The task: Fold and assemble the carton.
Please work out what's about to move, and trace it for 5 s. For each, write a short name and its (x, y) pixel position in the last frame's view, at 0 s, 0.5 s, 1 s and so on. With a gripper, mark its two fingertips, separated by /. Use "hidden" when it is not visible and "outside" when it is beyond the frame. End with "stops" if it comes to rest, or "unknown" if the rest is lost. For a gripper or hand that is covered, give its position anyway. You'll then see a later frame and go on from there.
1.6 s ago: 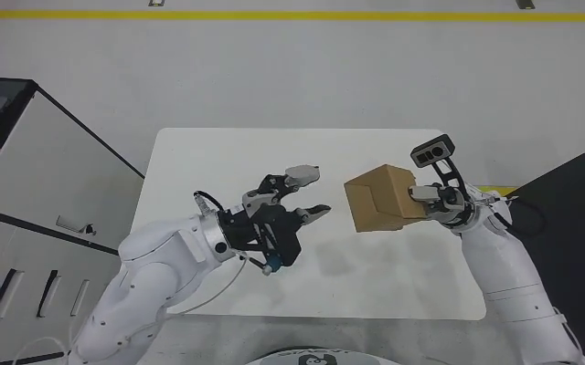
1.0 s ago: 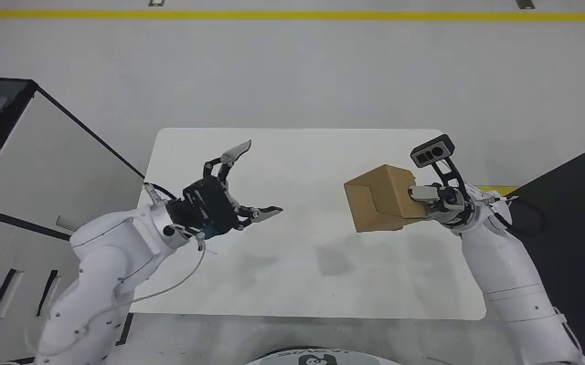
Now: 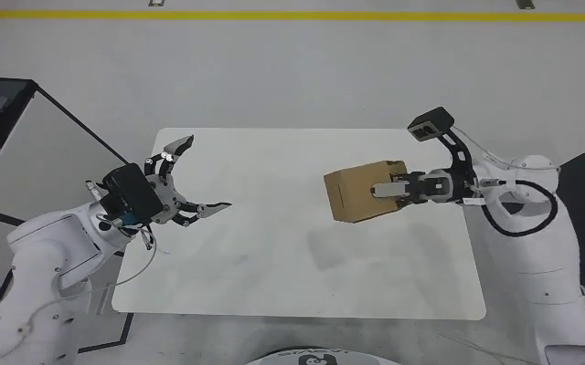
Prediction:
brown cardboard carton: (366, 192) (361, 178) (357, 164) (356, 157) (341, 156) (327, 156) (325, 161) (318, 172) (312, 180) (311, 188) (309, 192)
robot's right gripper: (369, 193)/(369, 193) (351, 198)/(351, 198) (345, 186)/(345, 185) (339, 181)/(339, 181) (328, 176)/(328, 176) (321, 180)/(322, 179) (322, 182)/(322, 181) (312, 195)/(312, 194) (311, 196)/(311, 196) (312, 205)/(312, 204) (309, 208)/(309, 208)

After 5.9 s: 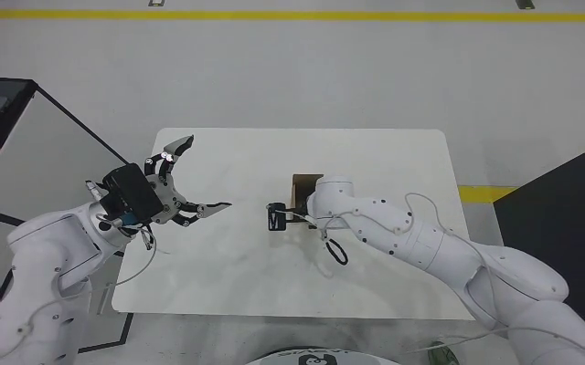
robot's left gripper: (187, 132)/(231, 207) (187, 132)/(231, 207) (187, 132)/(231, 207) (187, 132)/(231, 207) (187, 132)/(231, 207) (189, 133)/(233, 206) (206, 141)/(240, 203) (246, 198)/(246, 199) (259, 225)/(259, 225) (275, 230)/(275, 230) (295, 206)/(295, 206)
robot's right gripper: (308, 213)/(308, 212) (306, 217)/(306, 202) (304, 219)/(310, 180) (307, 224)/(322, 172) (316, 213)/(333, 177) (318, 208)/(335, 179) (335, 189)/(344, 186) (336, 191)/(336, 191) (332, 195)/(332, 195) (331, 196)/(331, 196) (327, 197)/(327, 198)

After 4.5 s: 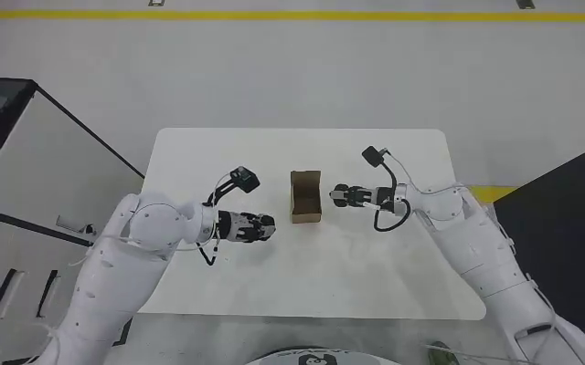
robot's left gripper: (275, 230)/(275, 230) (294, 204)/(295, 204) (292, 194)/(292, 194) (290, 190)/(291, 189) (296, 192)/(296, 192) (298, 194)/(298, 194) stops
robot's right gripper: (331, 196)/(331, 196) (327, 198)/(327, 198) (326, 197)/(326, 197) (326, 193)/(326, 193) (318, 195)/(318, 195) (314, 197)/(315, 197) stops

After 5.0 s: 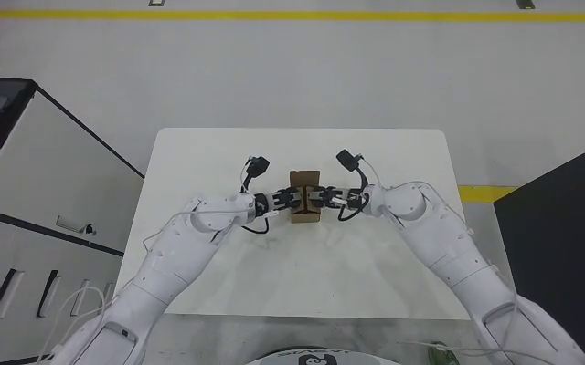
robot's left gripper: (302, 195)/(302, 195) (300, 198)/(301, 198) (300, 198)/(301, 198) (301, 197)/(302, 197) (302, 196)/(302, 196) (301, 195)/(302, 195) (303, 192)/(305, 192) (291, 200)/(311, 196) (295, 204)/(312, 202) (296, 217)/(314, 216) (294, 212)/(313, 209)
robot's right gripper: (311, 197)/(311, 197) (310, 197)/(310, 197) (311, 198)/(311, 198) (312, 198)/(313, 198) (312, 196)/(313, 196) (313, 197)/(314, 197) (315, 193)/(315, 193) (325, 178)/(332, 193) (333, 160)/(336, 179) (321, 145)/(328, 164) (310, 148)/(318, 167)

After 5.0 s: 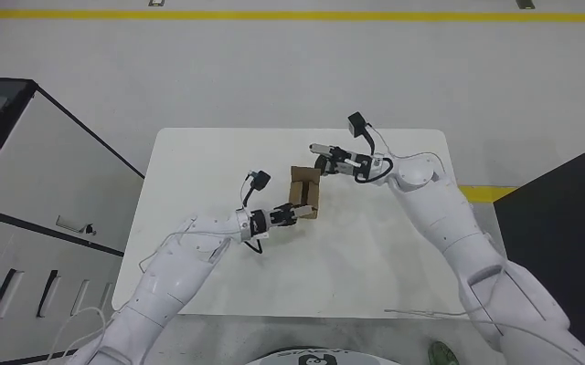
robot's left gripper: (294, 212)/(313, 209) (288, 198)/(305, 191) (286, 204)/(305, 196) (286, 192)/(304, 182) (285, 198)/(302, 188) (288, 190)/(288, 190) (283, 188)/(283, 188) (283, 192)/(283, 192) (288, 198)/(288, 198) stops
robot's right gripper: (310, 148)/(318, 167) (313, 155)/(320, 175) (315, 152)/(321, 172) (315, 158)/(320, 179) (320, 156)/(325, 177) (320, 157)/(325, 178) (320, 157)/(325, 178) (320, 157)/(325, 178) (320, 157)/(325, 178) (320, 157)/(325, 178) (314, 163)/(340, 167)

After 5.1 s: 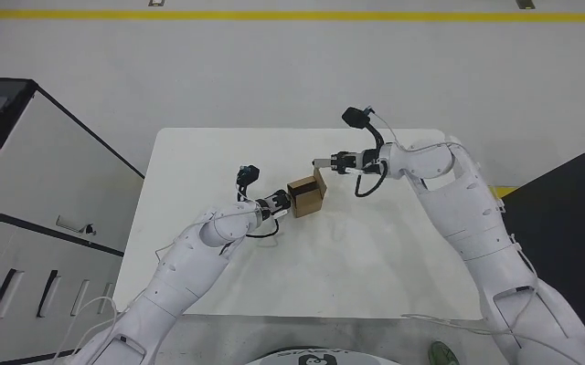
robot's right gripper: (313, 164)/(341, 165) (325, 161)/(350, 165) (328, 172)/(345, 173) (321, 173)/(328, 172) (317, 177)/(323, 175) (310, 176)/(318, 172) (310, 175)/(317, 171) (307, 176)/(314, 172) (308, 177)/(316, 172) stops

